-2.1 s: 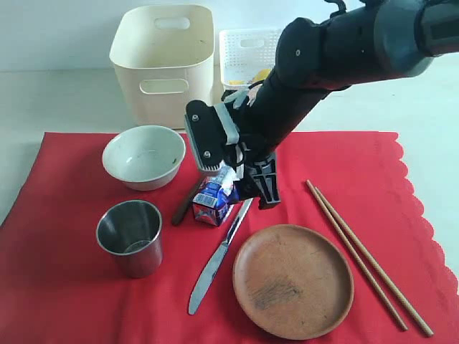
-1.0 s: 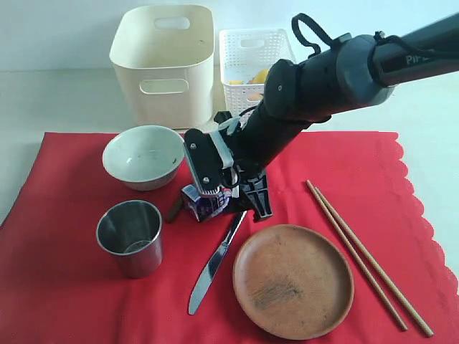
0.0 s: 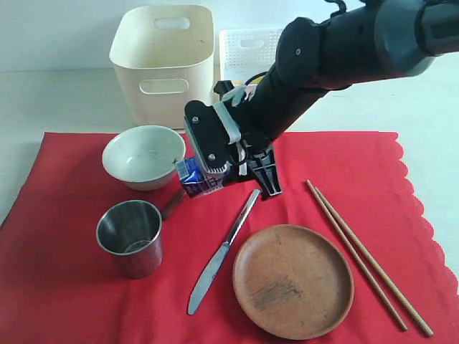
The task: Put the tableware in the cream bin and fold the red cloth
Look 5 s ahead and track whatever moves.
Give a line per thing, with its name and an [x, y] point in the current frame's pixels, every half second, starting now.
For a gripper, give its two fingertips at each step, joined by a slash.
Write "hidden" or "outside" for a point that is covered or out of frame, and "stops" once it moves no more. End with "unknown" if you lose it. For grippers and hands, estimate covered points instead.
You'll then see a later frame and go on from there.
blue and white milk carton: [204, 174] [224, 126] [244, 77] [243, 13] [248, 27] [249, 70] stops
robot's right gripper: [226, 183]/[213, 148] [250, 171]/[240, 135] [256, 99]/[267, 64] [239, 33]/[265, 13] [248, 28]/[275, 14] [242, 14]/[281, 3] [264, 22]/[268, 20] [274, 16]/[274, 16] [290, 16]/[290, 16] [291, 80]/[291, 80] [273, 83]/[273, 83]

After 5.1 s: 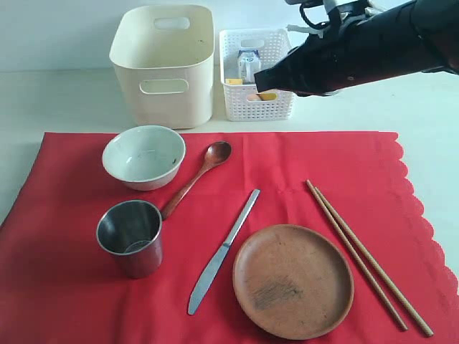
white bowl: [143, 158] [143, 158] [143, 158] [143, 158] [143, 158] [143, 158] [143, 158] [143, 158] [143, 158] [141, 156] [135, 153]
robot's right gripper: [274, 81]/[274, 81] [274, 109]/[275, 109] [277, 108]/[277, 108] [235, 130]/[235, 130] [181, 161]/[210, 147] [157, 151]/[206, 129] [129, 129]/[175, 111] [146, 125]/[190, 112] [147, 152]/[189, 140] [148, 160]/[190, 147] [158, 157]/[181, 151]

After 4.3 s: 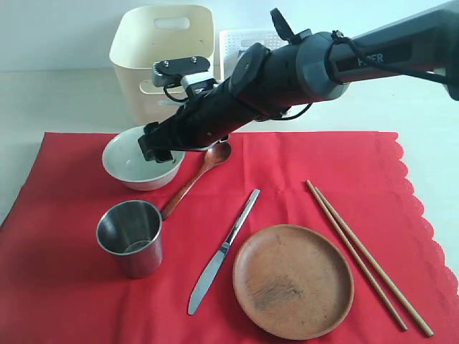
white bowl: [143, 158] [137, 154] [131, 151] [132, 116] [142, 35] [149, 6] [155, 27] [162, 57] [168, 81] stops
robot's right gripper: [146, 154]/[189, 142] [149, 160]/[189, 149] [168, 155]/[172, 154] [149, 72]/[152, 72] outside outside outside outside [211, 6]/[219, 2] [245, 81]/[254, 78] [188, 190]/[197, 185]

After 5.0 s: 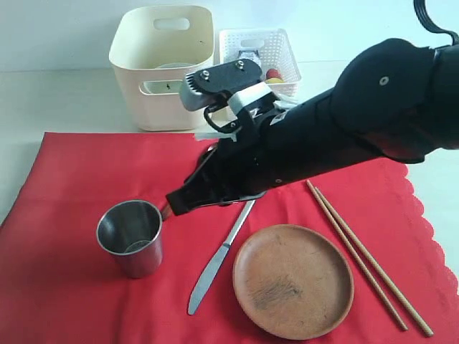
steel cup: [131, 238] [131, 238] [131, 238] [131, 238] [131, 238] [131, 238] [131, 238] [131, 238] [94, 182] [102, 55] [136, 27]
robot's right gripper: [187, 190]/[196, 185] [190, 170]/[199, 166] [191, 165]/[201, 160] [139, 211]/[178, 177] [99, 222]/[138, 172] [110, 236]/[145, 187] [117, 238]/[151, 191] [120, 229]/[153, 185] [116, 182]/[119, 178] outside [158, 6]/[162, 5]

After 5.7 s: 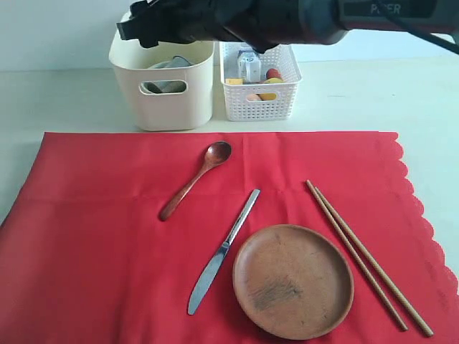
wooden chopstick: [356, 255] [356, 255] [356, 255] [356, 255] [356, 255] [356, 255] [355, 253] [354, 252] [352, 250] [326, 158] [300, 66]
wooden chopstick: [374, 262] [374, 262] [374, 262] [374, 262] [374, 262] [374, 262] [371, 261] [367, 260] [364, 259] [336, 166] [308, 73]
robot's right gripper: [133, 24]/[176, 14] outside [185, 51]/[186, 51] [269, 175]/[270, 174] [335, 177]/[355, 164] [332, 199]/[363, 190] [342, 173]/[373, 170] [322, 204]/[349, 196] [326, 219]/[336, 216] [332, 169]/[342, 164] [274, 15]/[286, 11]

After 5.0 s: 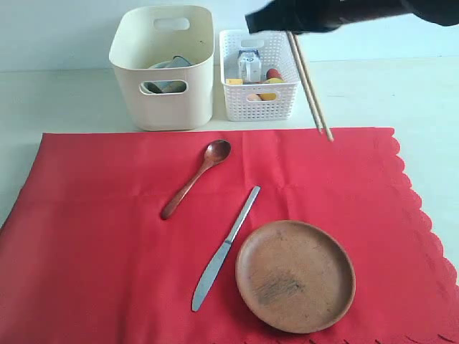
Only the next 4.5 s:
wooden chopstick: [300, 66] [229, 24] [176, 11] [158, 16] [162, 17] [168, 42] [168, 60] [165, 65] stops
wooden chopstick: [308, 73] [236, 30] [181, 14] [164, 20] [167, 21] [185, 38] [194, 47] stops
robot's right gripper: [274, 15]/[286, 11] outside outside outside outside outside outside outside [238, 91]/[243, 91] [178, 163]/[213, 158]

